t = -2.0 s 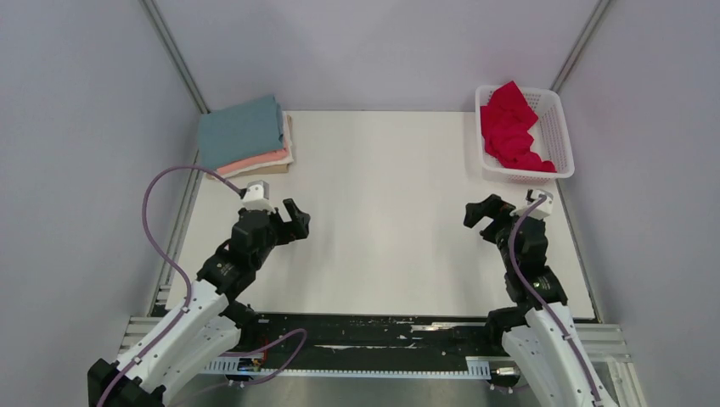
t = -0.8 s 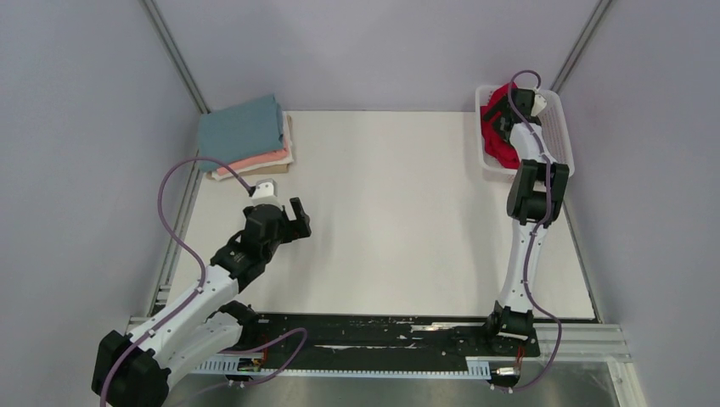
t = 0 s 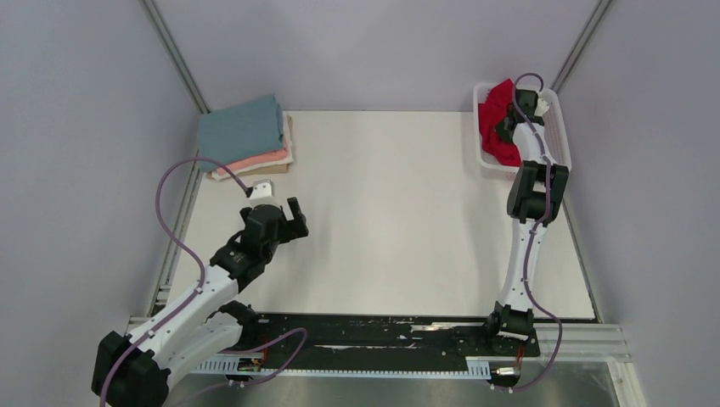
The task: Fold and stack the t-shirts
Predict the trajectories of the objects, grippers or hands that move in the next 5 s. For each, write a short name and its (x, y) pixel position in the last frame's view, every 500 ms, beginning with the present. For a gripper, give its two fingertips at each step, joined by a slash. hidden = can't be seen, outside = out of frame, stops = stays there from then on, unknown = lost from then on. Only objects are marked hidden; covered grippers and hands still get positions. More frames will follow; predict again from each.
red t-shirt: (509, 128) (502, 110) (476, 64) (371, 128) (368, 213) (368, 215) (368, 215) (367, 214) (356, 207) (355, 170) (358, 131)
robot's left gripper: (272, 223)/(303, 216) (269, 218)/(299, 211) (269, 220)/(298, 212) (262, 229)/(289, 219) (268, 236)/(296, 226) (300, 233)/(326, 227) (324, 218)/(333, 216) (331, 210)/(331, 210) (313, 197)/(313, 197) (266, 114)/(266, 114) (286, 25)/(286, 25)
robot's right gripper: (502, 135)/(503, 136) (509, 88)/(510, 89) (481, 37)/(482, 37) (391, 98)/(392, 97) (361, 194)/(388, 181) (410, 204)/(442, 205) (415, 231)/(445, 234) (404, 240)/(426, 244) (400, 218)/(401, 218) (421, 118)/(422, 117) (426, 47)/(427, 46)

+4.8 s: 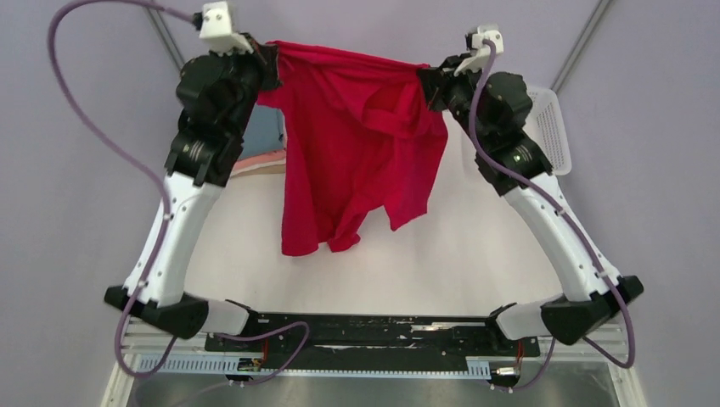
red t-shirt: (352, 138) (368, 118) (381, 171) (389, 216) (390, 217) (394, 214) (391, 216) stops
robot's left gripper: (273, 45)/(273, 45) (282, 27)/(282, 27) (323, 210)/(323, 210) (330, 258)/(354, 262) (338, 170)/(366, 167) (344, 190)/(370, 187) (332, 249)/(359, 247) (271, 255)/(298, 240) (282, 240)/(302, 230) (295, 216)/(305, 212) (300, 220)/(300, 220)
robot's right gripper: (424, 69)/(425, 69) (444, 44)/(446, 44) (443, 216)/(444, 216) (457, 240)/(491, 254) (412, 250)/(442, 257) (417, 225)/(445, 237) (426, 195)/(454, 208) (434, 205)/(464, 217) (427, 234)/(457, 242) (426, 240)/(456, 248) (403, 280)/(433, 278)

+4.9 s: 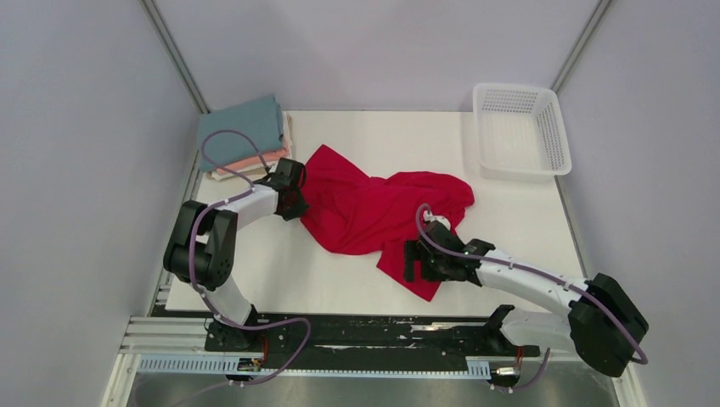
red t-shirt: (387, 217) (380, 218) (377, 205) (368, 168) (363, 159) (369, 160) (380, 87) (382, 125) (389, 179) (391, 198) (391, 202)
robot's left gripper: (302, 214)/(302, 214) (294, 241)/(294, 241) (288, 218)/(288, 218) (265, 128)/(265, 128) (216, 94)/(216, 94) (259, 73)/(259, 73) (270, 37)/(270, 37) (294, 134)/(294, 134) (304, 205)/(304, 205) (294, 253)/(308, 245) (277, 244)/(305, 229)
robot's right gripper: (405, 277)/(435, 275) (413, 281)/(430, 279) (431, 243)/(432, 243) (466, 124)/(467, 124) (524, 92)/(526, 91) (480, 62)/(482, 62) (487, 24)/(488, 24) (465, 122)/(466, 122) (455, 208)/(456, 208) (462, 260)/(465, 261) (438, 235)/(470, 243)

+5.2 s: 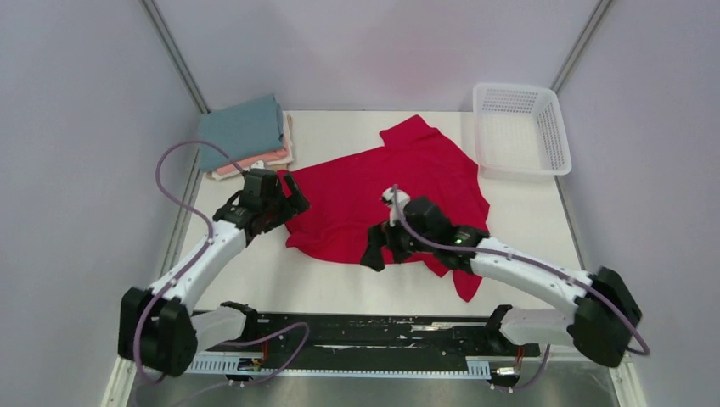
red t-shirt: (391, 202) (391, 202) (390, 216) (386, 213) (385, 212) (384, 212) (381, 211) (381, 212) stops
robot's left gripper: (282, 219)/(307, 204) (293, 208)/(316, 193) (290, 200)/(313, 185) (289, 203)/(312, 189) (303, 215)/(329, 205) (304, 239)/(330, 229) (291, 230)/(318, 219) (282, 232)/(309, 221) (270, 244)/(298, 232) (346, 268)/(370, 271) (398, 288)/(414, 292)
robot's right gripper: (362, 260)/(386, 246) (318, 277)/(336, 256) (345, 323)/(356, 297) (356, 274)/(378, 253) (415, 214)/(446, 219) (418, 237)/(449, 240) (404, 283)/(437, 279) (391, 297)/(421, 287) (376, 290)/(404, 281) (445, 247)/(475, 262) (439, 242)/(466, 258)

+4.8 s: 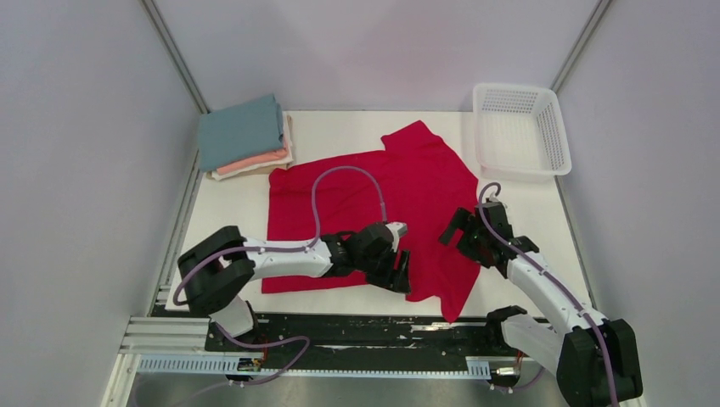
robot's left gripper: (392, 285)/(410, 290) (418, 291)/(419, 292) (399, 295)/(400, 295) (365, 282)/(395, 292) (270, 307)/(296, 289) (263, 296)/(276, 276) (270, 285)/(270, 285) (275, 281)/(275, 281) (269, 288)/(269, 288) (273, 286)/(273, 286) (269, 268)/(269, 268)
robot's right gripper: (440, 239)/(468, 254) (440, 243)/(467, 259) (449, 235)/(477, 251) (448, 231)/(479, 245) (429, 259)/(462, 265) (428, 265)/(461, 270) (423, 273)/(456, 278) (428, 302)/(458, 303) (444, 305)/(445, 305) (451, 319)/(452, 319) (442, 251)/(443, 251)

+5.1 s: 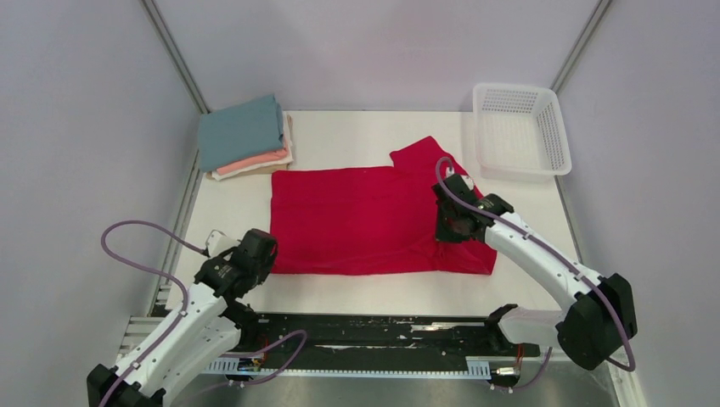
red t-shirt: (384, 216) (384, 212) (384, 212) (384, 212) (384, 212) (384, 212) (383, 212) (383, 212) (385, 231) (386, 244) (386, 247)
robot's left gripper: (267, 261)/(267, 261) (269, 243)/(269, 243) (256, 230)/(274, 203) (287, 237)/(310, 218) (287, 248)/(310, 230) (283, 246)/(307, 229) (283, 243)/(307, 227) (292, 225)/(315, 209) (296, 251)/(319, 234) (281, 236)/(306, 218) (267, 202)/(291, 187)
robot's right gripper: (441, 238)/(442, 238) (437, 216)/(438, 216) (421, 182)/(452, 184) (409, 221)/(438, 223) (391, 195)/(418, 199) (401, 187)/(429, 191) (382, 204)/(410, 207) (400, 214)/(430, 217) (411, 253)/(441, 258) (417, 214)/(449, 222) (424, 156)/(453, 162)

